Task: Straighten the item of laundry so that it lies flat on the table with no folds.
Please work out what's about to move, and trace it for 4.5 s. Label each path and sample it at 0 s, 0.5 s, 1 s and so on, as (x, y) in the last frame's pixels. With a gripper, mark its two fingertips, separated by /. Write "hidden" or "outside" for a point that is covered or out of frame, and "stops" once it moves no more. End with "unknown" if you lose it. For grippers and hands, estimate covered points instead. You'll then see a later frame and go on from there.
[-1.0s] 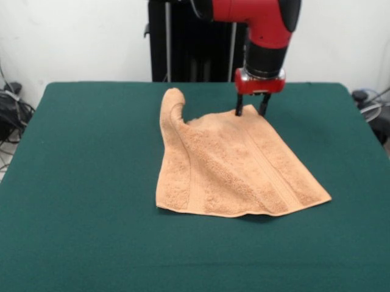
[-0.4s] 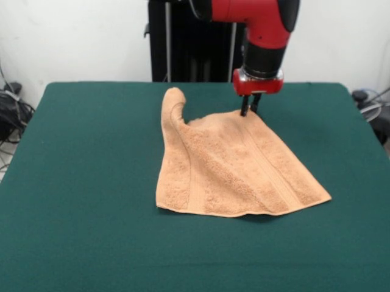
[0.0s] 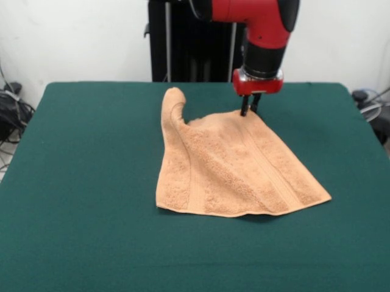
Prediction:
orange towel: (229, 164) (229, 164) (229, 164) (234, 162) (241, 160) (247, 159) stops
gripper: (250, 116)/(250, 116) (250, 116)/(250, 116) (251, 115)/(251, 115) (264, 108)/(264, 108) (287, 100)/(287, 100) (293, 96)/(293, 96) (307, 93)/(290, 94) (309, 92)/(291, 93) (315, 88)/(297, 89) (314, 70)/(295, 69)

